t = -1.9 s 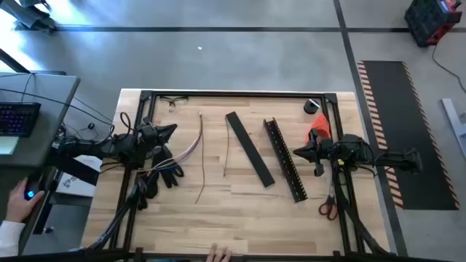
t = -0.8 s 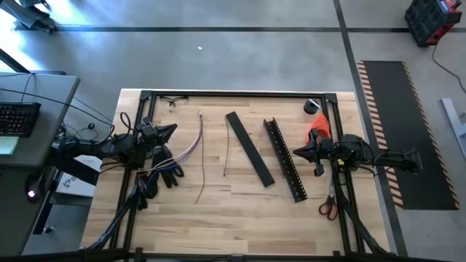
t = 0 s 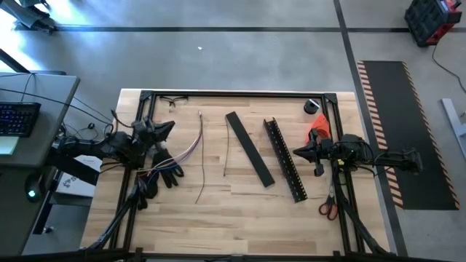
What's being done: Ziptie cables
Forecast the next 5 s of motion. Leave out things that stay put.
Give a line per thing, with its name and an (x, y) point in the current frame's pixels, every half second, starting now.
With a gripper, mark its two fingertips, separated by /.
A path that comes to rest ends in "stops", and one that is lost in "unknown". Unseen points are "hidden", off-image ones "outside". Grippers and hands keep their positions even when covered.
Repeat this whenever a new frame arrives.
black zip tie: (227, 146) (227, 146) (227, 146) (227, 146) (228, 147) (232, 152) (220, 169) (219, 179) (243, 190) stops
robot's left gripper: (175, 123)/(175, 123) (198, 126)/(199, 127) (231, 167)/(233, 175) (223, 175)/(229, 181) (223, 171)/(226, 173) (215, 175)/(215, 175) (211, 194)/(211, 194) (221, 212)/(221, 212) (223, 219)/(228, 225) (224, 202)/(229, 208) (230, 163)/(232, 166)

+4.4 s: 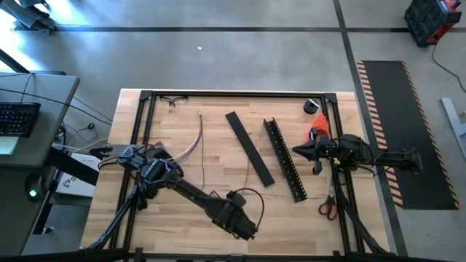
multicolored cable bundle: (186, 154) (186, 154) (186, 154) (186, 154) (186, 155) (194, 164) (204, 176) (212, 185) (213, 185) (215, 185) (218, 185)
robot's left gripper: (224, 207)/(230, 214) (231, 173)/(233, 176) (209, 130)/(212, 133) (200, 116)/(207, 118) (202, 122)/(203, 122) (219, 147)/(219, 147) (243, 171)/(243, 171) (254, 176)/(254, 176) (254, 180)/(254, 180) (252, 179)/(253, 180) (249, 176)/(253, 185)
robot's right gripper: (292, 149)/(292, 149) (292, 149)/(292, 149) (292, 150)/(292, 150) (292, 149)/(292, 149) (292, 149)/(292, 149) (290, 162)/(290, 162) (282, 170)/(280, 165) (263, 183)/(261, 173) (252, 182)/(251, 176) (252, 179)/(252, 179) (261, 178)/(261, 178)

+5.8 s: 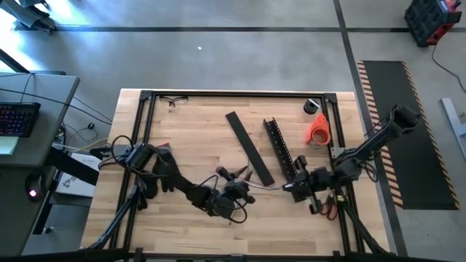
multicolored cable bundle: (234, 184) (232, 187) (229, 189) (227, 192) (230, 196) stops
robot's left gripper: (247, 166)/(251, 169) (240, 164)/(240, 164) (219, 169)/(219, 169) (205, 190)/(205, 190) (192, 185)/(192, 186) (181, 176)/(182, 181) (184, 196)/(186, 202) (208, 228)/(208, 235) (205, 230)/(205, 237) (208, 229)/(208, 236) (216, 227)/(215, 234)
robot's right gripper: (283, 189)/(283, 189) (298, 192)/(298, 192) (281, 185)/(281, 185) (272, 201)/(272, 201) (271, 202)/(271, 202) (273, 207)/(274, 201) (269, 218)/(268, 208) (238, 243)/(236, 235) (231, 228)/(228, 222) (231, 225)/(231, 225) (235, 225)/(235, 225)

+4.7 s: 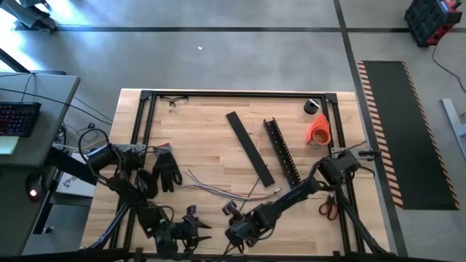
robot's left gripper: (212, 229)/(212, 236) (218, 224)/(217, 232) (225, 224)/(224, 231) (231, 217)/(230, 224) (229, 216)/(228, 222) (227, 218)/(226, 225) (226, 223)/(225, 229) (241, 214)/(240, 220) (240, 212)/(238, 218) (232, 229)/(230, 234) (230, 233)/(229, 238)
robot's right gripper: (231, 224)/(231, 224) (237, 225)/(237, 225) (247, 223)/(247, 223) (244, 229)/(243, 226) (242, 225)/(238, 216) (239, 219)/(237, 216) (240, 216)/(240, 216) (256, 215)/(256, 215) (250, 225)/(250, 224) (245, 224)/(242, 218) (244, 223)/(243, 222)

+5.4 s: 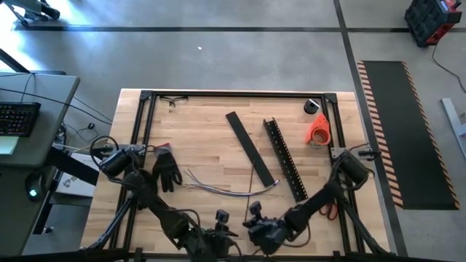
black zip tie: (250, 191) (250, 191) (250, 191) (249, 190) (249, 190) (251, 189) (256, 184) (256, 185) (256, 187) stops
robot's left gripper: (238, 236)/(237, 241) (245, 231)/(243, 237) (243, 234)/(242, 241) (240, 237)/(239, 244) (238, 240)/(236, 247) (237, 242)/(235, 248) (238, 241)/(236, 248) (235, 241)/(233, 248) (231, 232)/(230, 239) (241, 212)/(240, 218) (254, 209)/(253, 214)
robot's right gripper: (244, 224)/(244, 224) (256, 229)/(256, 229) (245, 231)/(243, 228) (246, 220)/(243, 216) (250, 212)/(247, 210) (250, 216)/(247, 214) (246, 216)/(246, 216) (239, 219)/(239, 219) (244, 214)/(244, 214) (246, 214)/(246, 214) (249, 216)/(249, 216)

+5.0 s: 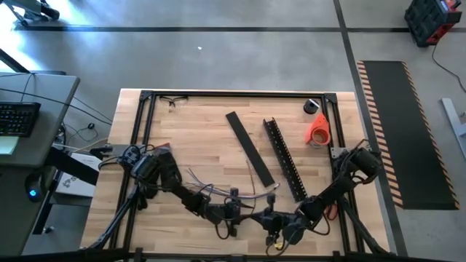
black zip tie: (253, 188) (256, 188) (256, 191) (256, 189) (255, 189) (255, 189) (251, 188) (242, 185) (235, 186) (233, 190) (230, 193)
robot's left gripper: (254, 209)/(253, 214) (258, 214)/(258, 215) (260, 215)/(260, 215) (261, 214)/(261, 214) (259, 218)/(259, 218) (259, 215)/(259, 215) (257, 215)/(257, 215) (250, 209)/(250, 209) (241, 210)/(241, 210) (235, 221)/(235, 221) (232, 224)/(232, 224)
robot's right gripper: (249, 216)/(249, 216) (252, 218)/(252, 218) (260, 222)/(260, 222) (256, 219)/(256, 219) (257, 219)/(257, 219) (256, 222)/(256, 222) (254, 218)/(254, 218) (254, 218)/(254, 218) (255, 224)/(255, 224) (239, 209)/(240, 203) (230, 178)/(234, 169)

